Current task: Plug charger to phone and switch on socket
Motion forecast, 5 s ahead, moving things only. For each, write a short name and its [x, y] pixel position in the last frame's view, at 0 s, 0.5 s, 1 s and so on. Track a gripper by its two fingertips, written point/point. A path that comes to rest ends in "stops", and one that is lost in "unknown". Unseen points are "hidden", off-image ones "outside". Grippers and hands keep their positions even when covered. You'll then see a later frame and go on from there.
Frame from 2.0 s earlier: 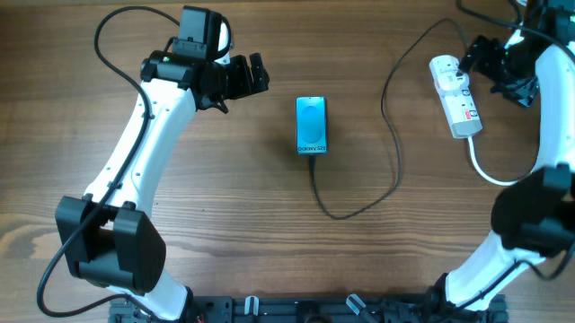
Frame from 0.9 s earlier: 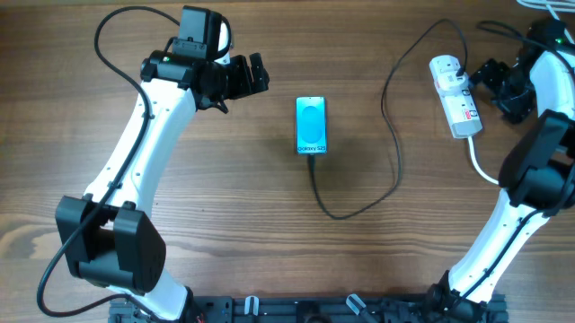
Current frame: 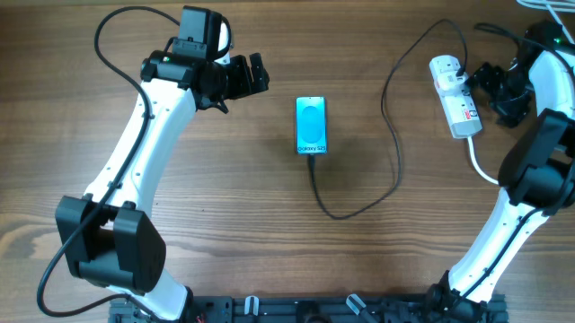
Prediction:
robot's right gripper: [467, 93]/[497, 120] [463, 101]/[494, 129] [505, 70]/[549, 106] [457, 174]/[503, 200] [458, 171]/[508, 193] [401, 159]/[449, 144] [404, 172]/[455, 157] [405, 167]/[458, 154] [412, 167]/[462, 162] stops

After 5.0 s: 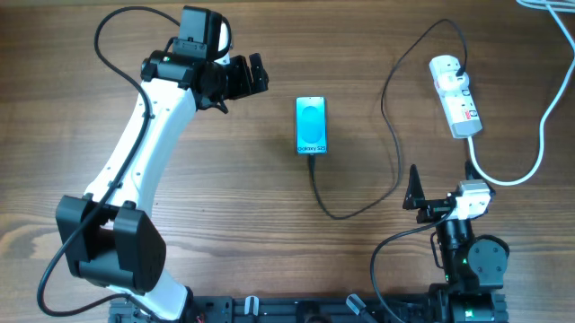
robot's left gripper: [226, 91]/[267, 79] [226, 92]/[267, 79] [210, 96]/[253, 85] [187, 137]/[234, 130] [169, 171]/[220, 178] [145, 182]/[196, 182] [143, 162]/[194, 164] [145, 163]/[195, 163] [141, 175]/[189, 169] stops

